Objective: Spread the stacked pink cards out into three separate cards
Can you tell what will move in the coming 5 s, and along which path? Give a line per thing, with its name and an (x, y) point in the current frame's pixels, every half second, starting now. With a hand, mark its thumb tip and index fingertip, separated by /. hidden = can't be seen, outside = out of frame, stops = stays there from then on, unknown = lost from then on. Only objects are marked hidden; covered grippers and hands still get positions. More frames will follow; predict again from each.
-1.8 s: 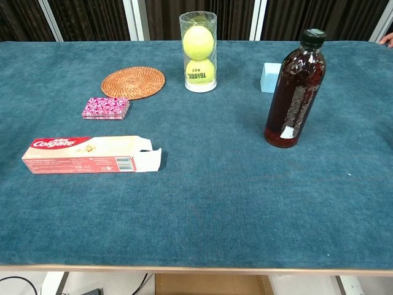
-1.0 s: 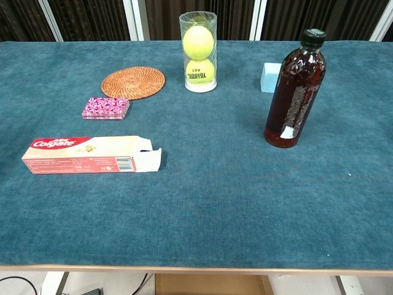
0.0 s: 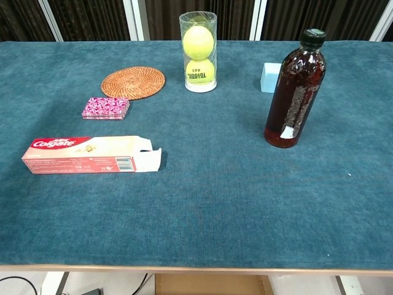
left robot hand: outside outside (74, 110)/(96, 86) (89, 113)/(108, 90) (94, 116)/(110, 95) (99, 117)/(113, 97) (101, 117)/(114, 97) (103, 117)/(116, 96) (103, 116)/(116, 95) (99, 114)/(112, 93) (100, 111)/(114, 90)

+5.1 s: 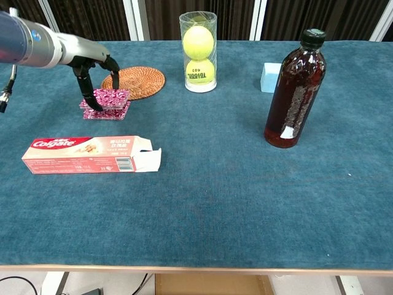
pink patterned card stack: (105, 99) (131, 91) (161, 109) (170, 122) (171, 124) (170, 127) stops
left robot hand: (101, 111)/(115, 89) (128, 102)/(142, 81) (158, 120)/(172, 98) (167, 135)/(181, 112) (169, 136)/(181, 114) (168, 140)/(180, 117) (166, 143)/(180, 118) (160, 128)/(176, 101) (106, 105)/(123, 78) (88, 107)/(103, 84) (101, 119)/(112, 98)

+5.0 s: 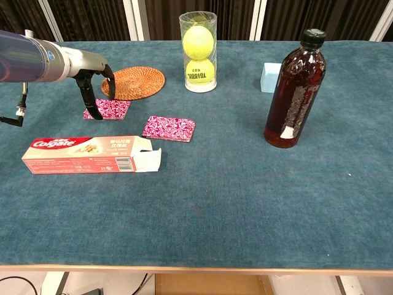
pink patterned card stack: (107, 109) (107, 109) (107, 109) (107, 109) (107, 109) (107, 107) (107, 106) (107, 101) (132, 91) (164, 90) (175, 99)
left robot hand: (101, 119)/(112, 98) (101, 120)/(113, 99) (102, 121)/(113, 99) (102, 122)/(113, 99) (103, 121)/(114, 100) (104, 119)/(114, 99) (103, 117)/(114, 97) (103, 111)/(114, 92) (129, 101)/(138, 82) (161, 100)/(169, 81) (171, 110)/(179, 90)

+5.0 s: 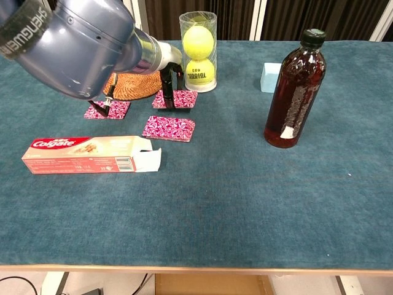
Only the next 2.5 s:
left robot hand: (171, 110)/(179, 90) (168, 112)/(177, 93) (170, 116)/(176, 96) (170, 112)/(178, 91) (140, 88)/(151, 64) (64, 45)/(77, 9)

